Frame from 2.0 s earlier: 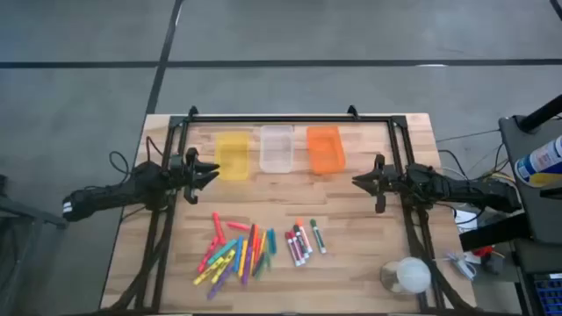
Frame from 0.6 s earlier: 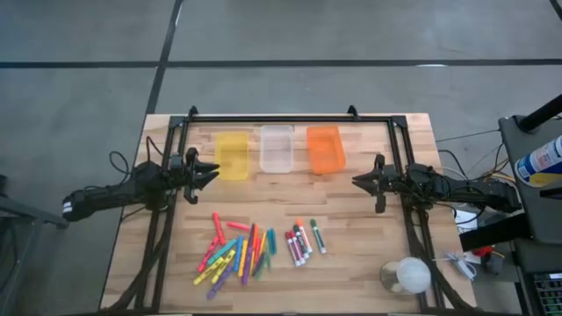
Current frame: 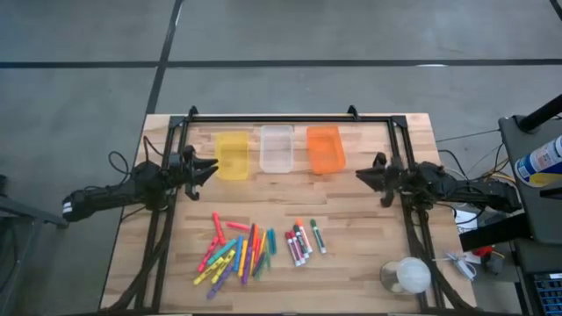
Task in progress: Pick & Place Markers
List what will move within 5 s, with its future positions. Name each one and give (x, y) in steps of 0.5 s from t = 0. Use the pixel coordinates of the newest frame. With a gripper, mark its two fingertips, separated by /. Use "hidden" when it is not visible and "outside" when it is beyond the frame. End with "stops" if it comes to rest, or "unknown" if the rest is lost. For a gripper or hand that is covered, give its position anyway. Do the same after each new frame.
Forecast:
green-capped marker: (318, 236) (318, 236) (318, 236) (318, 236) (318, 236) (318, 236) (318, 236) (320, 231) (321, 210) (323, 180) (325, 150)
robot's left gripper: (218, 162)/(218, 168) (208, 150)/(208, 154) (189, 141)/(183, 140) (191, 143)/(184, 142) (191, 147)/(184, 145) stops
robot's right gripper: (356, 174)/(355, 172) (364, 155)/(363, 155) (336, 181)/(336, 182) (310, 238)/(311, 237) (312, 246)/(321, 240) (315, 240)/(323, 234) (314, 241)/(321, 237) (315, 237)/(317, 235) (317, 193)/(320, 192) (329, 142)/(332, 141) (323, 145)/(326, 144)

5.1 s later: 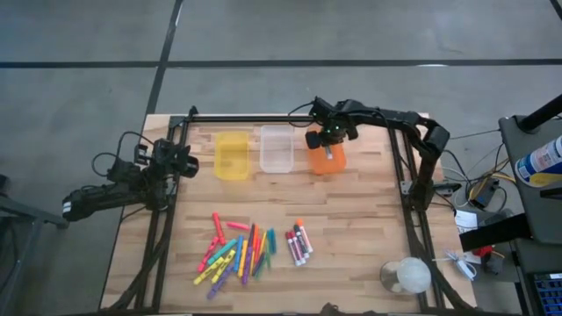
orange-capped marker: (305, 235) (305, 235) (305, 235) (305, 235) (305, 235) (305, 235) (306, 234) (308, 234) (309, 227) (311, 217) (317, 184)
pink-capped marker: (298, 247) (298, 247) (298, 247) (298, 247) (298, 247) (296, 247) (292, 249) (289, 250) stops
red-capped marker: (293, 248) (293, 248) (293, 248) (293, 248) (293, 248) (292, 249) (288, 251) (284, 252) stops
robot's right gripper: (323, 146)/(326, 145) (316, 152)/(325, 149) (306, 175)/(315, 172) (291, 201)/(301, 198) (292, 214)/(302, 211) (295, 234)/(304, 231) (303, 244)/(312, 241) (305, 241)/(312, 238) (307, 239)/(309, 238) (306, 225)/(308, 224) (309, 185)/(312, 184)

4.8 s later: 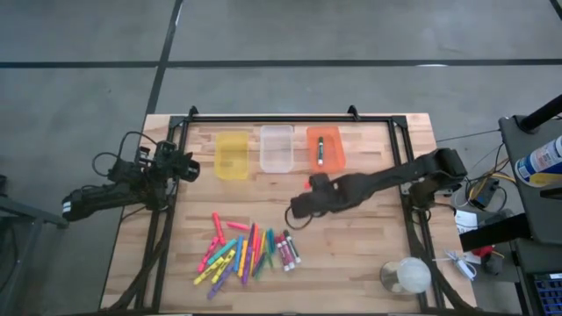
orange-capped marker: (313, 198) (321, 163) (326, 142) (326, 147) (332, 150) stops
robot's right gripper: (308, 203)/(310, 202) (316, 158)/(319, 157) (323, 146)/(326, 146) (323, 149)/(327, 147) (314, 162)/(322, 159) (282, 195)/(288, 192) (269, 220)/(274, 217) (285, 235)/(290, 233) (281, 257)/(287, 255) (289, 263)/(295, 259) (290, 252)/(297, 248)

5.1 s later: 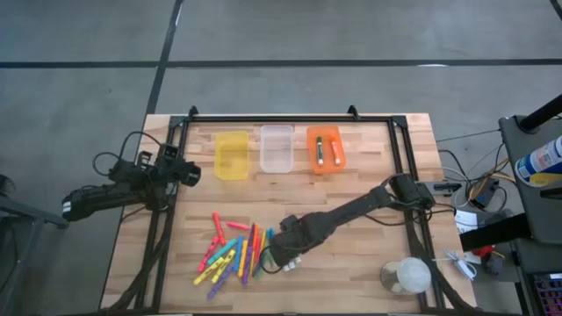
black-capped marker: (292, 246) (295, 244) (297, 242) (304, 223) (317, 177) (326, 143) (328, 140) (328, 149) stops
robot's right gripper: (291, 251)/(297, 248) (292, 252)/(299, 249) (295, 249)/(297, 248) (300, 234)/(302, 233) (316, 178)/(318, 177) (326, 144)/(329, 143) (326, 149)/(329, 149) (323, 149)/(331, 148) (303, 165)/(313, 162) (284, 213)/(292, 209) (281, 248)/(290, 243)

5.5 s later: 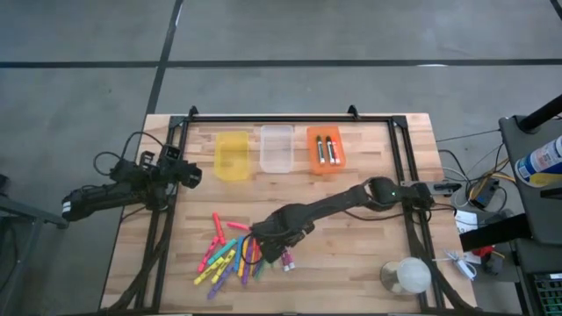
pink-capped marker: (287, 251) (288, 250) (290, 244) (294, 232) (304, 184) (319, 144) (323, 142) (324, 149) (325, 154) stops
robot's right gripper: (283, 250)/(290, 244) (285, 247)/(292, 241) (286, 246)/(290, 243) (290, 232)/(292, 231) (299, 181)/(302, 179) (314, 136)/(317, 135) (323, 143)/(326, 142) (325, 149)/(329, 147) (316, 144)/(322, 142) (299, 158)/(304, 156) (281, 195)/(285, 194)

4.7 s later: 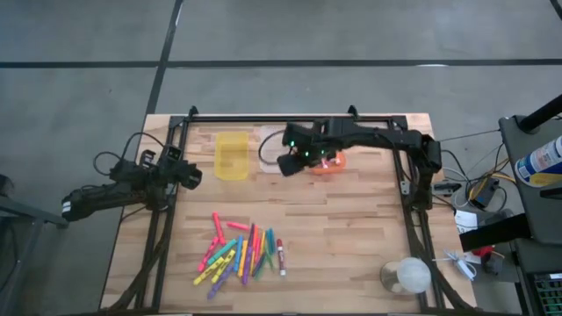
red-capped marker: (281, 257) (281, 257) (281, 257) (281, 257) (281, 257) (281, 257) (287, 254) (304, 215) (320, 159) (328, 137) (328, 140)
robot's right gripper: (294, 169)/(299, 167) (273, 208)/(277, 207) (266, 246)/(275, 243) (270, 260)/(280, 257) (275, 262)/(284, 258) (278, 260)/(285, 257) (285, 254)/(288, 253) (303, 216)/(306, 214) (321, 154)/(324, 153) (326, 137)/(329, 136) (325, 144)/(330, 143)

